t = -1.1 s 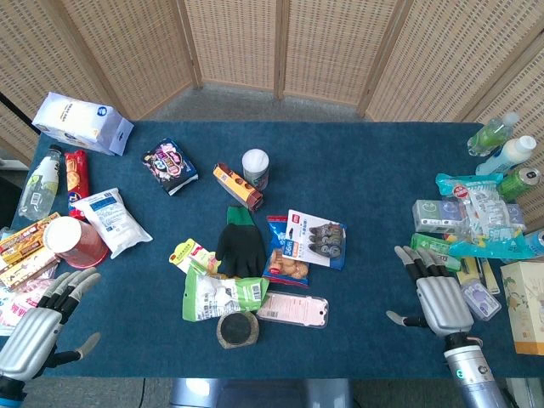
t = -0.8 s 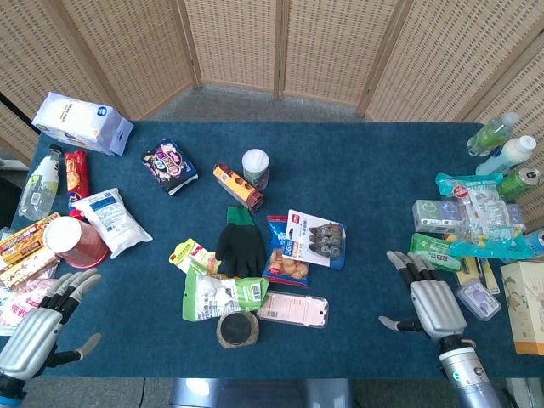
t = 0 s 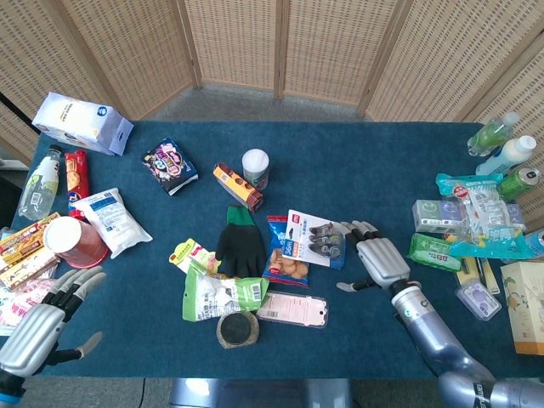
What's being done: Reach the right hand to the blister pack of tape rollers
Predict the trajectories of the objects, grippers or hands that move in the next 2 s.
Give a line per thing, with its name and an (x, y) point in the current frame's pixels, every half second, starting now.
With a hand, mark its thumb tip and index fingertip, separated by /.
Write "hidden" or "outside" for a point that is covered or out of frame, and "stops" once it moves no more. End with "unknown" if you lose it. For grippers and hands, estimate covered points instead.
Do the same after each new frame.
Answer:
left hand: (101, 333)/(105, 275) (94, 335)/(99, 276) (88, 337)/(89, 277) (82, 340)/(82, 280) (82, 342)/(83, 282)
right hand: (337, 285)/(333, 224) (326, 269)/(326, 212) (325, 267)/(325, 214) (328, 264)/(324, 219) (329, 263)/(325, 219)

